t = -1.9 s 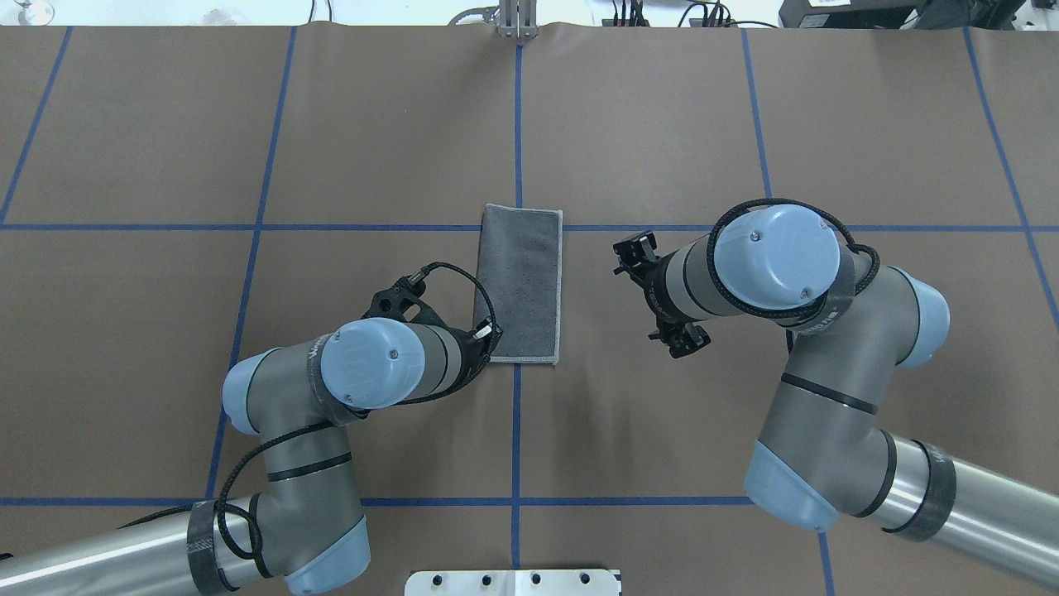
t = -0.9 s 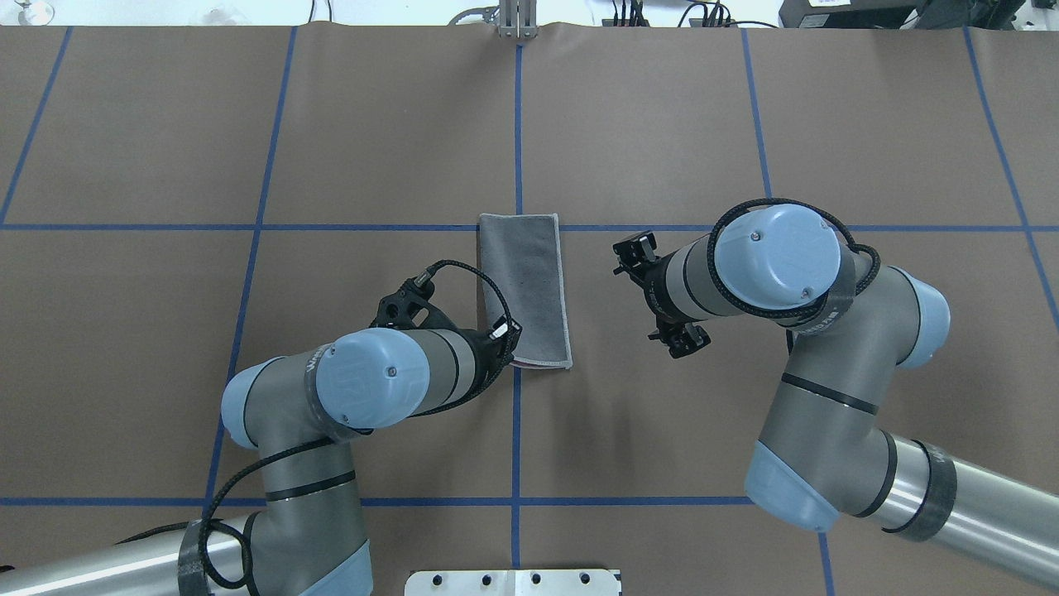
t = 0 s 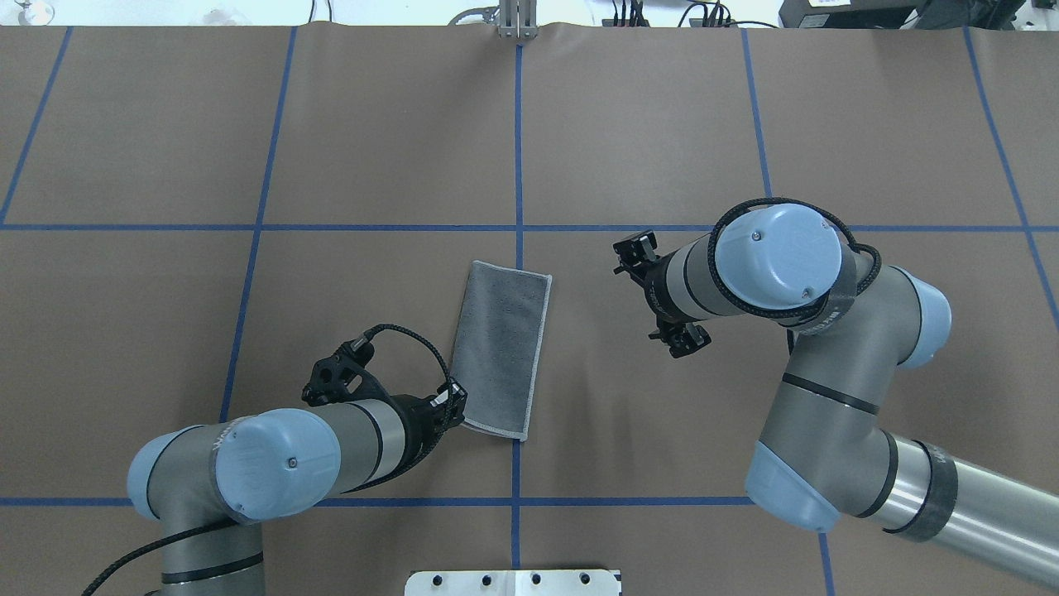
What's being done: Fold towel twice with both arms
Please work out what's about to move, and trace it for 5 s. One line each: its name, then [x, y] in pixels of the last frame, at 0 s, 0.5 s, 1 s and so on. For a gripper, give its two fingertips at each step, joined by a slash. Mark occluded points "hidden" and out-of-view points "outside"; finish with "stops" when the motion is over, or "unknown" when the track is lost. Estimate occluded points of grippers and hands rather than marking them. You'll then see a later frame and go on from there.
gray towel with pink lining: [500, 349] [500, 349] [502, 337] [505, 317] [514, 296] [518, 286] [521, 280] stops
robot's left gripper: [456, 417]/[456, 417] [458, 409]/[459, 408] [493, 354]/[494, 354] [492, 292]/[492, 292] [507, 259]/[507, 259] [524, 241]/[525, 241] [534, 231]/[535, 230] [524, 222]/[525, 221] [508, 222]/[536, 190] [498, 240]/[538, 193] [447, 252]/[487, 203]
robot's right gripper: [622, 272]/[654, 331] [623, 271]/[655, 330] [634, 261]/[667, 319] [637, 261]/[670, 318] [638, 262]/[672, 319] [639, 263]/[673, 320] [645, 264]/[678, 320] [646, 264]/[680, 320] [644, 264]/[678, 320] [629, 258]/[662, 315] [596, 231]/[627, 286]

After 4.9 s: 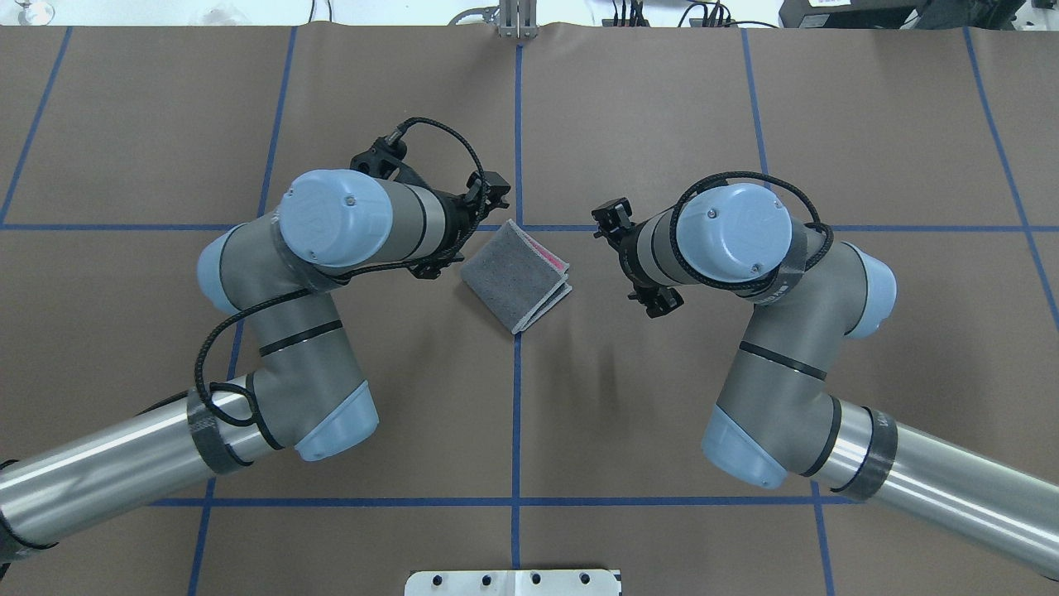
robot's left gripper: [462, 251]/[502, 202] [411, 250]/[451, 199] [404, 249]/[444, 199] stops
robot's right gripper: [603, 238]/[635, 294] [568, 215]/[602, 263] [543, 215]/[573, 244] [549, 227]/[572, 249] [553, 240]/[575, 261] [557, 244]/[579, 264] [553, 248]/[575, 269] [552, 252]/[574, 272] [555, 255]/[572, 271] [556, 257]/[569, 269] [560, 260]/[565, 264]

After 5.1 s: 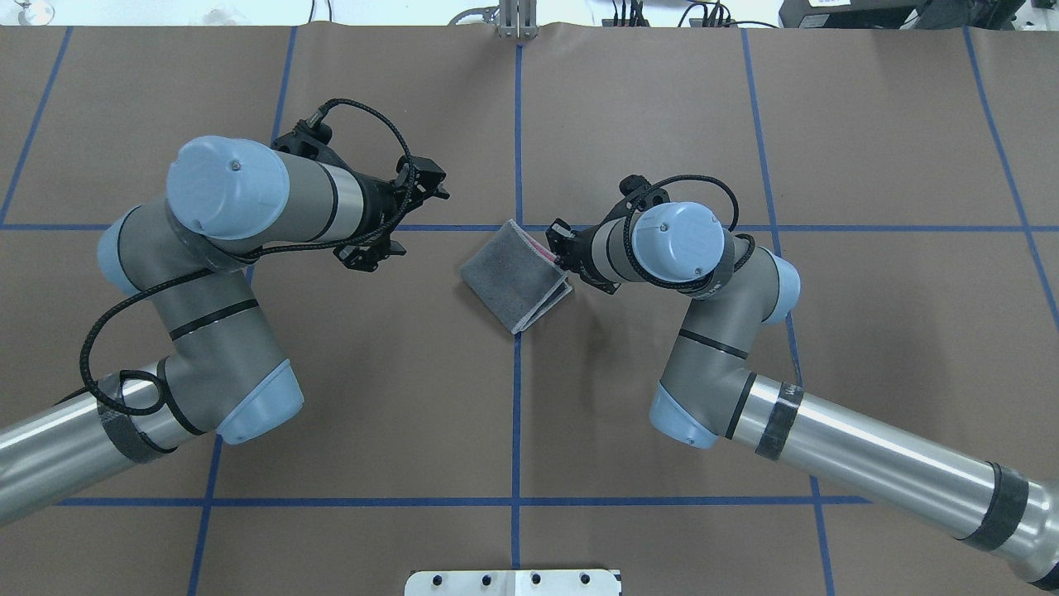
robot's right gripper: [560, 260]/[563, 263] [559, 260]/[560, 261] [556, 258]/[557, 259] [561, 271]/[562, 272] [555, 275]/[556, 276] [547, 264]/[568, 284] [543, 258]/[586, 297] [537, 275]/[578, 312] [547, 286]/[568, 306] [557, 292]/[560, 295] [560, 287]/[560, 287]

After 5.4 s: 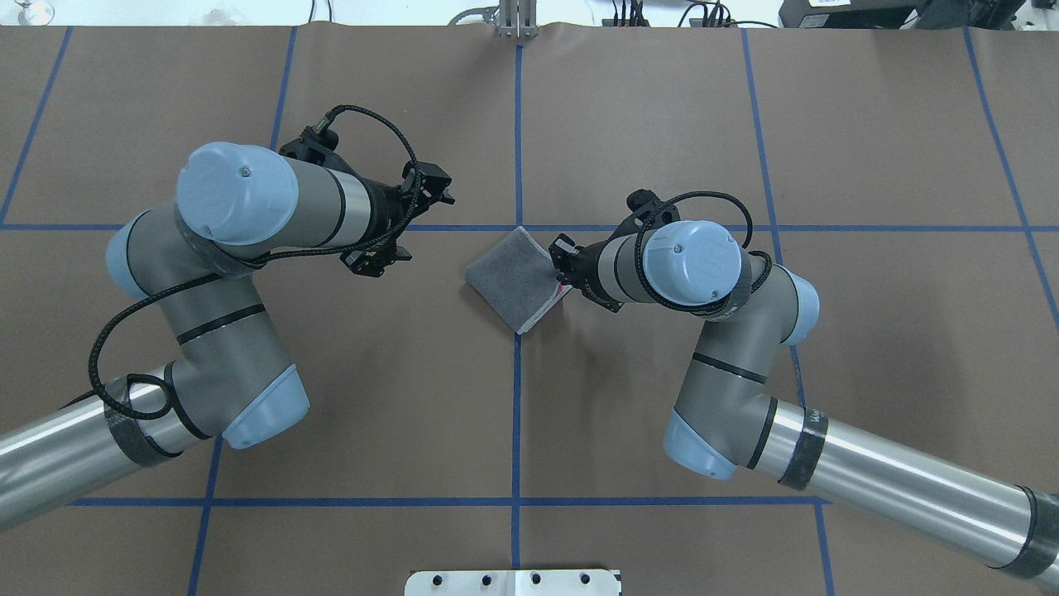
robot's left gripper: [408, 251]/[448, 200] [413, 253]/[452, 202] [455, 239]/[492, 189] [477, 241]/[506, 200] [502, 237]/[502, 237] [498, 247]/[498, 247] [485, 255]/[485, 255] [474, 261]/[474, 261] [471, 260]/[471, 260] [482, 246]/[482, 246] [477, 263]/[477, 263]

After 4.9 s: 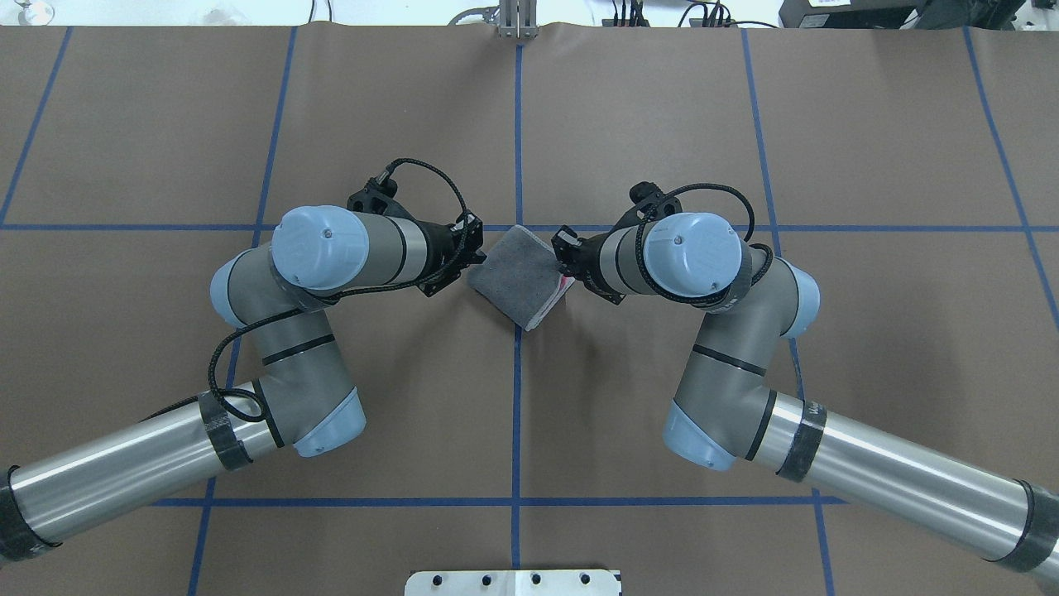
robot's left gripper: [479, 260]/[479, 260] [473, 268]/[473, 268] [472, 269]/[472, 269] [474, 268]/[474, 268] [451, 257]/[451, 257] [378, 237]/[379, 236] [253, 249]/[288, 212] [98, 241]/[154, 223] outside/[23, 240] outside outside
robot's right gripper: [566, 269]/[566, 269] [566, 269]/[566, 269] [567, 269]/[568, 270] [557, 253]/[586, 281] [573, 235]/[614, 276] [622, 218]/[664, 259] [687, 188]/[736, 221] [798, 174]/[854, 192] [929, 181]/[992, 178] [1044, 192]/outside outside

